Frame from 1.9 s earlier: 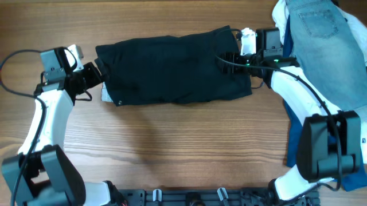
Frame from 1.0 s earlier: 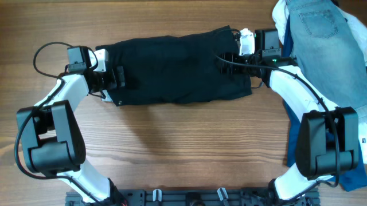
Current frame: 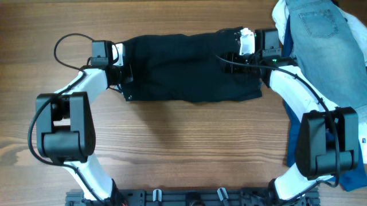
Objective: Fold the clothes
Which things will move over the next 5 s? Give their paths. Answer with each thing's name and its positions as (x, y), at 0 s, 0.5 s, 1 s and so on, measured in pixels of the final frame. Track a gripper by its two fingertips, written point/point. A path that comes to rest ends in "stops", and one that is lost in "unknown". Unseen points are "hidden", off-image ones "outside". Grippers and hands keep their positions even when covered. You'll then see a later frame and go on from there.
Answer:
black shorts: (191, 68) (147, 74) (150, 70) (163, 69) (169, 70) (169, 72) (169, 72) (169, 72) (169, 72) (161, 69) (122, 57)
robot's left gripper: (130, 74)/(131, 74) (98, 65)/(99, 65) (95, 50)/(96, 50) (146, 46)/(146, 45) (156, 54)/(180, 54) (136, 33)/(163, 32) (89, 56)/(118, 46) (166, 67)/(189, 80) (193, 82)/(206, 105) (190, 82)/(200, 99) (169, 64)/(170, 65)
robot's right gripper: (217, 61)/(232, 60) (221, 58)/(221, 58) (205, 74)/(205, 74) (206, 63)/(206, 63) (227, 40)/(229, 40) (222, 49)/(235, 49) (194, 69)/(214, 66) (239, 44)/(259, 49) stops

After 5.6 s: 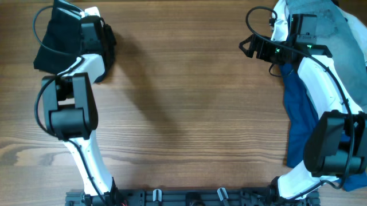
robot's left gripper: (100, 28)/(102, 28) (93, 18)/(102, 15) (69, 16)/(98, 8) (90, 55)/(116, 57) (90, 46)/(115, 50) (72, 44)/(98, 42) (85, 39)/(112, 40) (79, 13)/(113, 16) stops
robot's right gripper: (240, 46)/(260, 51) (235, 48)/(254, 52) (235, 48)/(254, 53) (235, 49)/(255, 54) (234, 50)/(254, 55) (234, 52)/(254, 57) (237, 50)/(259, 53) (262, 43)/(296, 37) (259, 49)/(293, 43) (252, 95)/(284, 85) (248, 111)/(278, 102)

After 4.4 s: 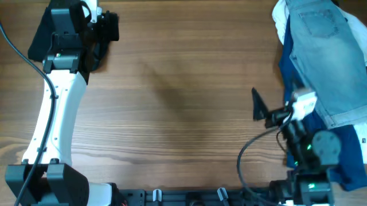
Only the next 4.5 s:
robot's left gripper: (79, 13)/(114, 16) (79, 13)/(114, 16) (79, 13)/(114, 16) (82, 24)/(116, 27) (85, 88)/(117, 86) (93, 108)/(122, 106) stops
robot's right gripper: (254, 88)/(288, 78) (247, 111)/(278, 102) stops

